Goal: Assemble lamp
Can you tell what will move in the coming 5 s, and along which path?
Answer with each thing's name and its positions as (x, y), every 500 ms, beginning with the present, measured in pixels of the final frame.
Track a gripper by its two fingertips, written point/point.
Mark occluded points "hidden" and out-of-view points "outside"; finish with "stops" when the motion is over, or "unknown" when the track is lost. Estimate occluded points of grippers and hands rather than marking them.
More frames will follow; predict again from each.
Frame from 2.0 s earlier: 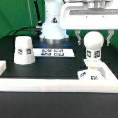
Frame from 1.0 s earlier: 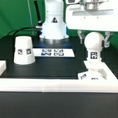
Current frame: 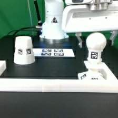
gripper: (85, 46)/(107, 45) (87, 47)/(106, 44) (90, 48)/(104, 44) (92, 48)/(100, 44) (93, 48)/(98, 44) (91, 47)/(101, 45) (87, 47)/(105, 45) (86, 46)/(106, 46) (86, 46)/(105, 47) (89, 45)/(104, 48) (91, 45)/(104, 48)

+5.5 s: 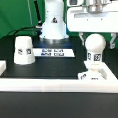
gripper: (87, 46)/(109, 47) (85, 48)/(109, 47) (85, 49)/(106, 46) (86, 50)/(103, 46) (89, 50)/(100, 46) (91, 50)/(98, 46) (90, 50)/(100, 47) (87, 49)/(103, 48) (85, 48)/(105, 49) (88, 47)/(105, 49) (90, 47)/(105, 50)

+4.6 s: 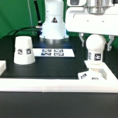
gripper: (88, 47)/(105, 49) (89, 47)/(105, 50) (87, 47)/(109, 49) (85, 49)/(108, 48) (87, 50)/(107, 47) (90, 50)/(105, 46) (92, 51)/(101, 46) (92, 51)/(100, 47) (90, 50)/(104, 47) (86, 49)/(105, 48) (85, 48)/(105, 49)

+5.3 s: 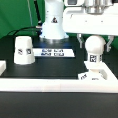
gripper: (86, 48)/(104, 50) (88, 47)/(103, 51) (88, 48)/(104, 51) (85, 49)/(109, 50) (86, 50)/(109, 48) (88, 50)/(107, 47) (90, 51)/(104, 47) (92, 51)/(100, 46) (93, 51)/(99, 47) (90, 50)/(101, 47) (87, 49)/(105, 48)

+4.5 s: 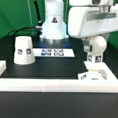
white lamp bulb: (96, 50) (96, 49) (95, 49) (92, 48) stops
white lamp base: (93, 73) (93, 73) (91, 72) (90, 72) stops
gripper: (90, 50)/(101, 47) (87, 49)/(105, 48) (84, 48)/(104, 48) (83, 47)/(104, 48) (81, 44)/(105, 44) (81, 45)/(104, 45) (75, 45)/(96, 45) (69, 46)/(90, 46) (64, 43)/(84, 43) (48, 42)/(67, 43) (48, 42)/(67, 43)

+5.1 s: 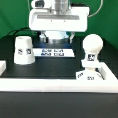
white lamp shade: (24, 51) (24, 51) (24, 51) (24, 51) (24, 51) (24, 51) (24, 50) (25, 49) (32, 45) (40, 40) (46, 37)
gripper: (48, 42)/(67, 43) (42, 40)/(60, 40) (30, 36)/(48, 37) (28, 36)/(46, 36) (26, 38)/(43, 38) (24, 41)/(42, 41) (28, 42)/(38, 42) (33, 42)/(34, 42) (36, 40)/(37, 40) (45, 34)/(47, 34) (59, 26)/(60, 26)

